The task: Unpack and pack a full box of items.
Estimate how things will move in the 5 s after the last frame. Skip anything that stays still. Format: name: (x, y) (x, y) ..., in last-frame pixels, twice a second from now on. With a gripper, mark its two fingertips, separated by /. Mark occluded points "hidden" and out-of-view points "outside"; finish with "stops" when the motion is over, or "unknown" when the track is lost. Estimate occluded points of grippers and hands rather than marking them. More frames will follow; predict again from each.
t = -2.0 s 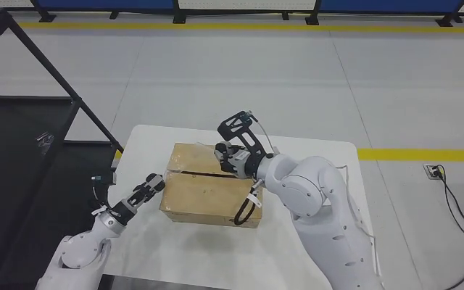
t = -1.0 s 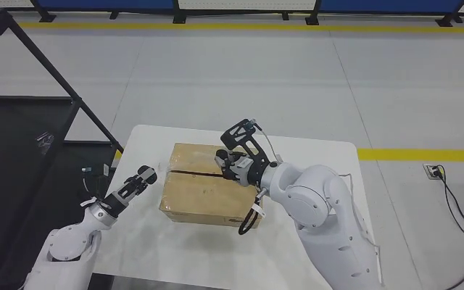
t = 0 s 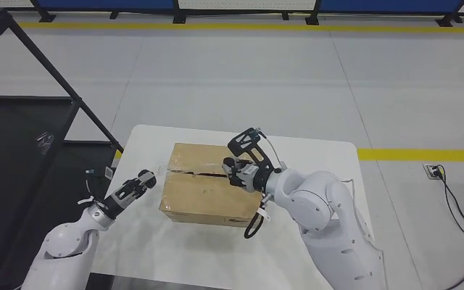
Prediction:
robot's left gripper: (154, 172)/(153, 172) (152, 178)/(146, 167) (145, 163)/(136, 155) (165, 164)/(157, 153) (174, 162)/(168, 150) (182, 163)/(179, 152) (191, 164)/(189, 154) stops
robot's right gripper: (222, 166)/(222, 166) (223, 167)/(224, 167) (224, 167)/(225, 167) (226, 163)/(226, 163) (232, 161)/(233, 160) (233, 163)/(234, 163) (238, 160)/(238, 159) (237, 163)/(237, 163) (230, 169)/(244, 162) (234, 170)/(248, 162) (241, 167)/(254, 160)

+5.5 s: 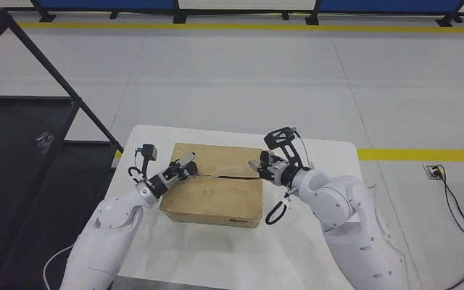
robot's left gripper: (194, 165)/(193, 153) (194, 165)/(193, 153) (192, 164)/(190, 153) (187, 164)/(183, 155) (177, 166)/(170, 157) (175, 167)/(168, 158) (159, 164)/(146, 156) (141, 167)/(121, 160) (139, 167)/(117, 161) (144, 167)/(122, 161) (164, 167)/(147, 161)
robot's right gripper: (248, 163)/(262, 157) (250, 161)/(265, 156) (227, 179)/(243, 167) (211, 204)/(234, 181) (195, 198)/(215, 179) (193, 170)/(221, 153) (190, 176)/(224, 148) (179, 182)/(207, 144) (188, 176)/(200, 155) (195, 160)/(195, 159) (201, 155)/(201, 155)

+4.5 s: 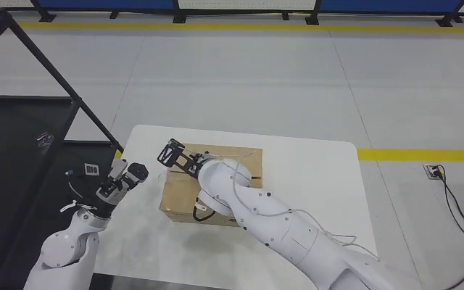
robot's left gripper: (144, 167)/(122, 161) (164, 167)/(147, 161) (186, 169)/(177, 159) (191, 168)/(186, 158) (189, 168)/(183, 158) (190, 169)/(184, 158) (190, 170)/(184, 159) (189, 170)/(183, 160) (189, 171)/(183, 160) stops
robot's right gripper: (195, 160)/(195, 159) (201, 155)/(201, 155) (217, 158)/(218, 157) (223, 161)/(224, 161) (227, 161)/(227, 161) (223, 168)/(236, 163) (217, 177)/(256, 162) (226, 173)/(266, 160) (238, 167)/(281, 156) (225, 180)/(266, 157) (208, 191)/(238, 159)

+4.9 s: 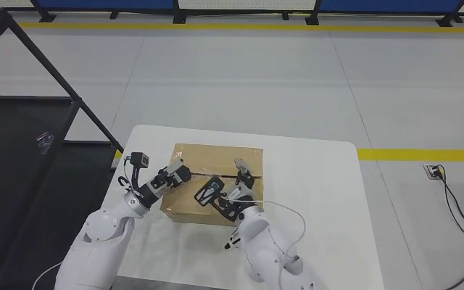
robot's right gripper: (210, 191)/(243, 158) (212, 187)/(238, 156) (223, 161)/(260, 138) (217, 182)/(252, 149) (225, 194)/(249, 160) (224, 171)/(256, 143) (216, 176)/(247, 144) (219, 188)/(243, 154) (220, 169)/(249, 140) (219, 165)/(252, 136) (231, 159)/(272, 136)

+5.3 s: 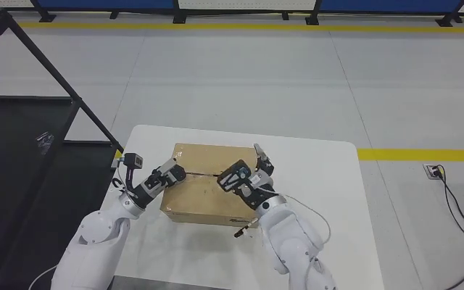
robot's right gripper: (221, 174)/(262, 144) (213, 198)/(240, 158) (221, 204)/(236, 169) (218, 190)/(233, 160) (211, 181)/(238, 150) (210, 194)/(237, 156) (211, 198)/(226, 170) (213, 192)/(214, 189) (225, 170)/(225, 170) (235, 168)/(235, 168) (237, 169)/(237, 169)

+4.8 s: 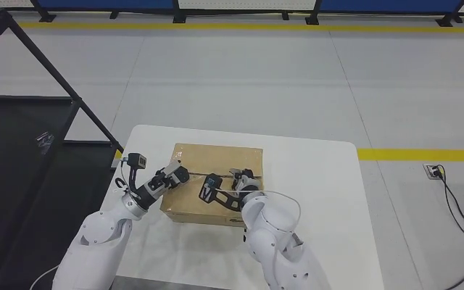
robot's left gripper: (185, 171)/(178, 161) (186, 170)/(178, 161) (186, 170)/(178, 160) (185, 170)/(176, 160) (185, 171)/(177, 162) (185, 171)/(176, 162) (185, 171)/(176, 161) (185, 171)/(176, 161) (185, 171)/(176, 161) (181, 169)/(170, 159) (174, 167)/(161, 157)
robot's right gripper: (235, 171)/(235, 171) (237, 167)/(237, 167) (228, 168)/(229, 167) (220, 159)/(221, 159) (224, 156)/(224, 156) (221, 155)/(222, 155) (220, 148)/(234, 149) (224, 152)/(248, 140) (202, 178)/(231, 143) (200, 192)/(222, 154) (201, 184)/(221, 148)

